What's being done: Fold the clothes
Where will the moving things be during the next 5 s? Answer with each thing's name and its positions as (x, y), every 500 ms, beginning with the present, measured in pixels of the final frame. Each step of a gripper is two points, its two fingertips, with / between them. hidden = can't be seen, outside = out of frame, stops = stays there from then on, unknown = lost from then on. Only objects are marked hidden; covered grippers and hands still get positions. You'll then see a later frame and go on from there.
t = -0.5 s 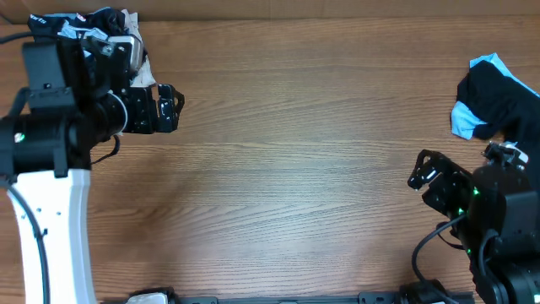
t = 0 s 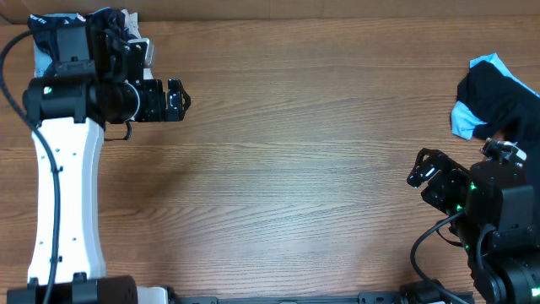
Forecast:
robot's left gripper: (145, 107)/(187, 102) (137, 113)/(180, 108) (129, 113)/(173, 110) stops
robot's right gripper: (419, 154)/(462, 180) (419, 154)/(462, 180) (419, 154)/(463, 180) (432, 159)/(473, 187) (402, 154)/(443, 161) (394, 163)/(435, 165) (390, 170)/(433, 170) stops

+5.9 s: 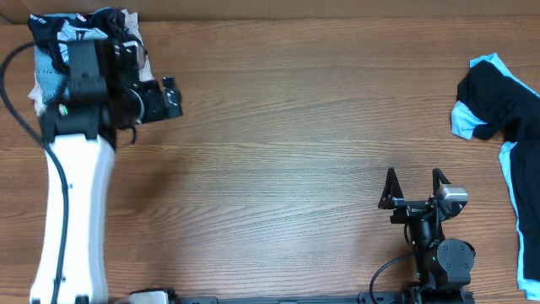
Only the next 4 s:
robot's left gripper: (136, 107)/(180, 97) (162, 133)/(204, 131) (143, 160)/(187, 155) (136, 174)/(180, 168) (140, 182)/(184, 178) (134, 183)/(178, 177) stops

